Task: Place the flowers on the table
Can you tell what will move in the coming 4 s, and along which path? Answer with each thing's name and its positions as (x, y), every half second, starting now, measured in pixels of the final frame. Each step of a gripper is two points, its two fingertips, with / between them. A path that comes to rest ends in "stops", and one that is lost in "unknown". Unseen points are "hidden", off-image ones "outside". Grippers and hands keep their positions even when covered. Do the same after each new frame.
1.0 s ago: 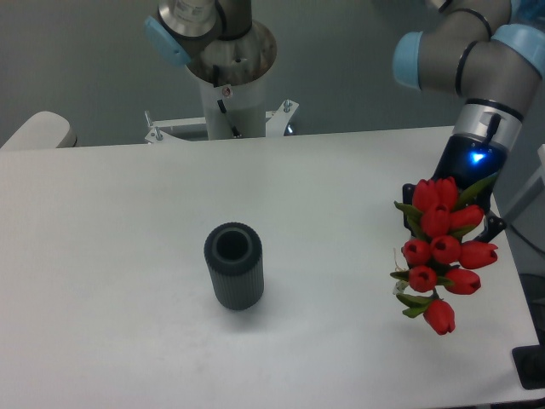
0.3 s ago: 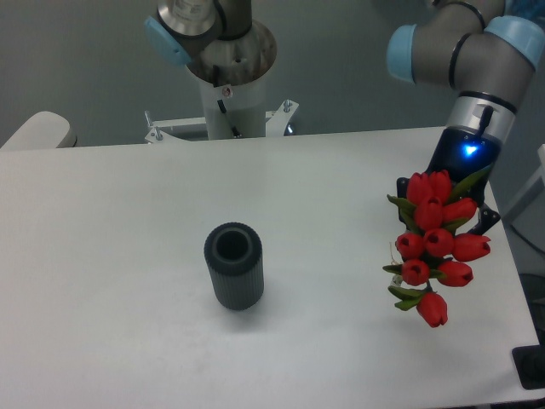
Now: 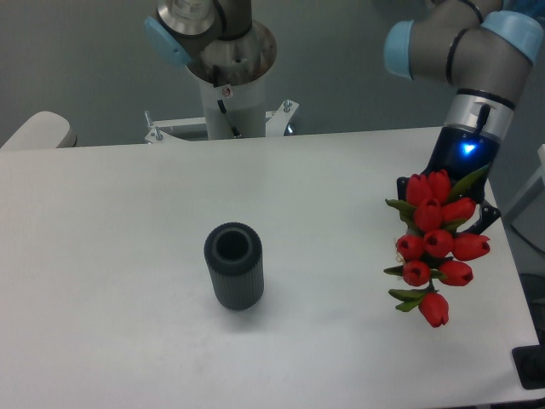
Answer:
red tulip bouquet: (433, 245) (405, 251) (360, 263) (348, 274) (343, 278) (339, 281) (332, 284) (329, 283) (326, 282)
gripper: (432, 267)/(406, 256) (421, 258)/(397, 251) (381, 253)/(360, 249) (364, 263)/(344, 260) (358, 268)/(340, 264) (366, 272)/(339, 267) (399, 288)/(349, 280) (434, 311)/(377, 297) (512, 279)/(456, 250)

